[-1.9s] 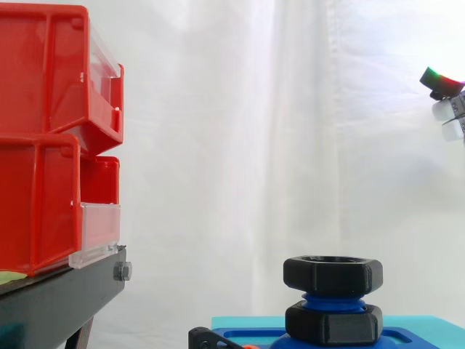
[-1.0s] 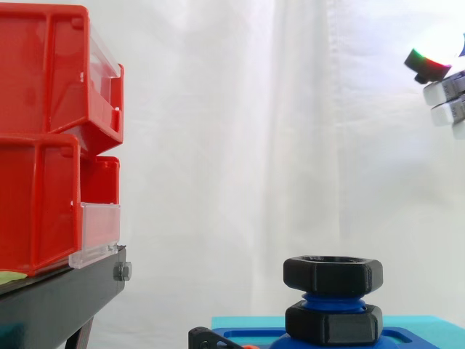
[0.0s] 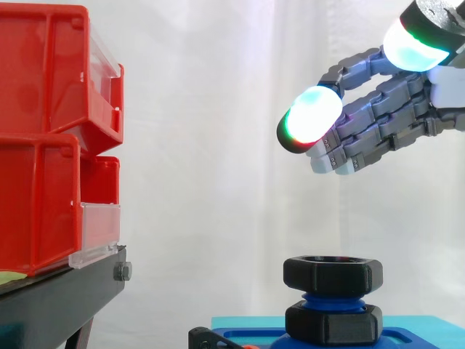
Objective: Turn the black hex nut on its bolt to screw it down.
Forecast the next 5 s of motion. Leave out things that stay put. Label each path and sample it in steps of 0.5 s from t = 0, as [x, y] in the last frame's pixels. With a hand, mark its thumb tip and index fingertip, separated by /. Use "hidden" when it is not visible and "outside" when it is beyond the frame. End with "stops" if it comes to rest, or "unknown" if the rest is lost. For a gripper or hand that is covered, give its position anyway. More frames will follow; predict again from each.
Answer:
five-fingered robot hand: [395, 54]/[292, 141] [354, 88]/[257, 181] [312, 122]/[221, 221] [277, 156]/[191, 260] [295, 194]/[220, 295] [300, 206]/[229, 305] [305, 213]/[232, 306] [314, 221]/[240, 313] [322, 230]/[247, 317] [320, 196]/[253, 279] [308, 146]/[245, 234]

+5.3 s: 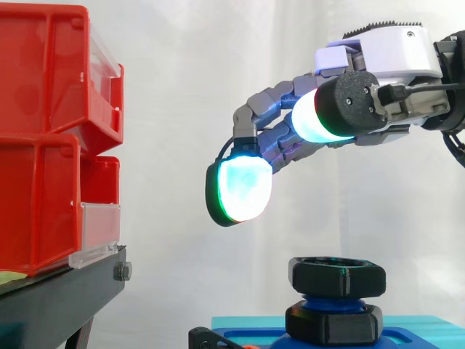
five-fingered robot hand: [299, 127]/[232, 219] [296, 138]/[224, 243] [293, 150]/[216, 268] [310, 181]/[231, 296] [330, 214]/[249, 320] [335, 211]/[253, 311] [335, 199]/[265, 293] [322, 157]/[257, 251] [299, 93]/[224, 203] [303, 118]/[224, 234] [313, 163]/[237, 277]

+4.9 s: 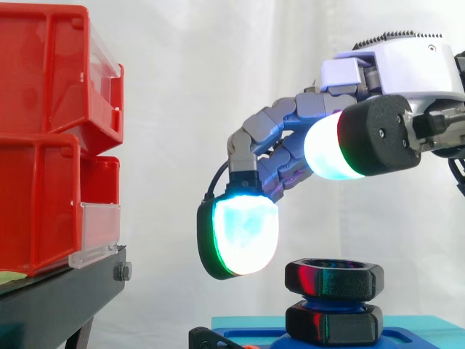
five-fingered robot hand: [311, 156]/[233, 272] [321, 188]/[251, 295] [327, 192]/[251, 294] [335, 190]/[265, 285] [327, 159]/[258, 254] [315, 132]/[243, 233] [311, 142]/[237, 250] [312, 165]/[241, 271] [317, 188]/[248, 287] [326, 198]/[257, 292] [336, 200]/[266, 289]

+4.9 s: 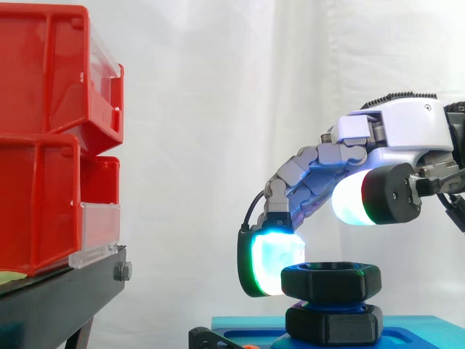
five-fingered robot hand: [337, 204]/[267, 292] [326, 180]/[258, 266] [303, 138]/[228, 236] [298, 140]/[222, 243] [312, 190]/[243, 285] [325, 221]/[250, 305] [331, 223]/[264, 299] [326, 190]/[236, 271] [315, 157]/[210, 253] [328, 202]/[224, 298] [346, 247]/[254, 340]

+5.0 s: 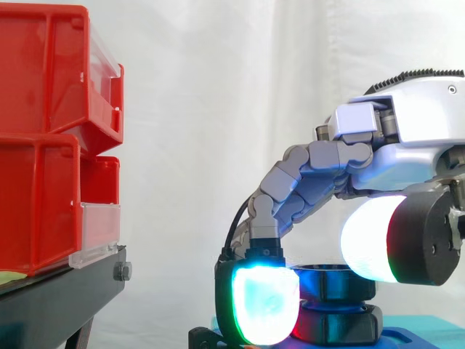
five-fingered robot hand: [347, 247]/[254, 340] [343, 244]/[256, 335] [338, 225]/[252, 318] [350, 229]/[255, 315] [359, 218]/[261, 297] [351, 170]/[252, 254] [339, 142]/[232, 235] [341, 143]/[229, 246] [353, 168]/[244, 268] [353, 178]/[240, 275] [349, 183]/[231, 277]

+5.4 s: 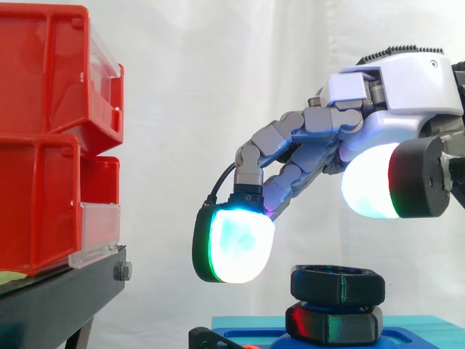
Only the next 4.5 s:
five-fingered robot hand: [347, 187]/[223, 278] [354, 188]/[221, 286] [368, 219]/[239, 321] [372, 230]/[245, 328] [368, 232]/[244, 323] [367, 233]/[253, 315] [358, 214]/[240, 299] [347, 189]/[221, 282] [344, 178]/[206, 274] [357, 196]/[213, 293]

